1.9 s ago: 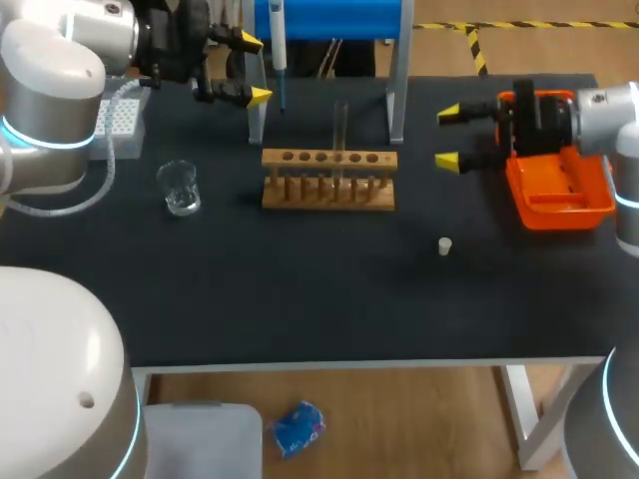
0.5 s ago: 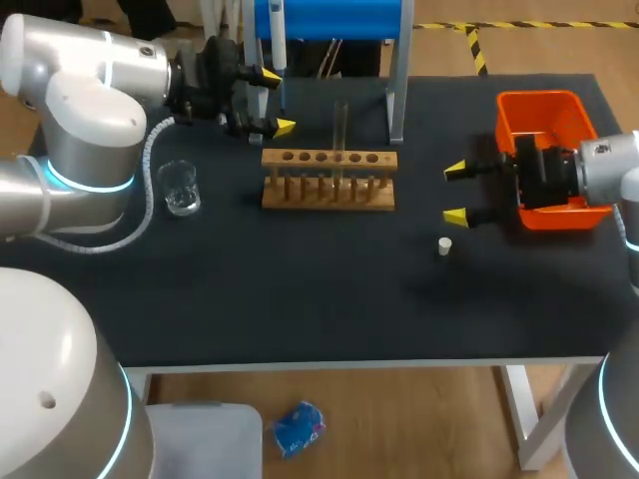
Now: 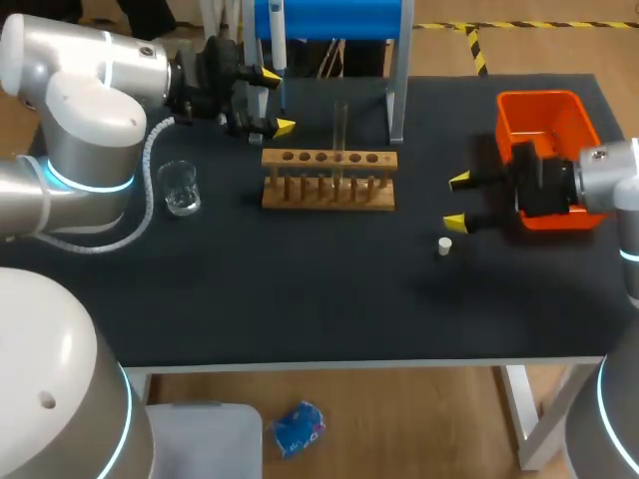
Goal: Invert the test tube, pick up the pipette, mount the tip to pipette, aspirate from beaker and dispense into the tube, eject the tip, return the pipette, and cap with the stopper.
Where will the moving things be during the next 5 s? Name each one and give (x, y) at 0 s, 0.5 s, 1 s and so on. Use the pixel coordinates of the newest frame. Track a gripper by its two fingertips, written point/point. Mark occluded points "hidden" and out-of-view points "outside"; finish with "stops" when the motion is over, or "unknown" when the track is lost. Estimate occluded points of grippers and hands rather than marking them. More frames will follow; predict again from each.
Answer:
small white stopper: (444, 245) (444, 245) (444, 245) (444, 245) (444, 245) (444, 245) (444, 242) (444, 222) (442, 186) (433, 155) (406, 117)
robot's right gripper: (442, 220)/(446, 188) (445, 245)/(453, 211) (442, 252)/(448, 228) (436, 252)/(441, 234) (436, 252)/(440, 237) (435, 250)/(438, 237) (436, 245)/(438, 239) (437, 227)/(439, 221) (432, 170)/(434, 164) (436, 167)/(438, 160) (401, 119)/(402, 112)

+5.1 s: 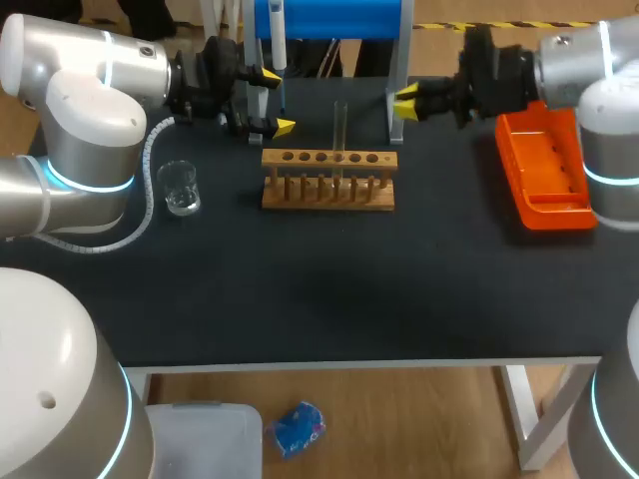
small white stopper: (400, 110) (359, 92) (344, 93) (342, 96) (342, 99) stops
robot's right gripper: (391, 109)/(393, 102) (349, 85)/(350, 79) (334, 90)/(335, 85) (333, 94)/(334, 89) (334, 94)/(335, 88) (335, 100)/(336, 95) (334, 102)/(338, 89) (336, 90)/(339, 62) (337, 76)/(336, 66) (330, 76)/(330, 76) (327, 86)/(327, 86)

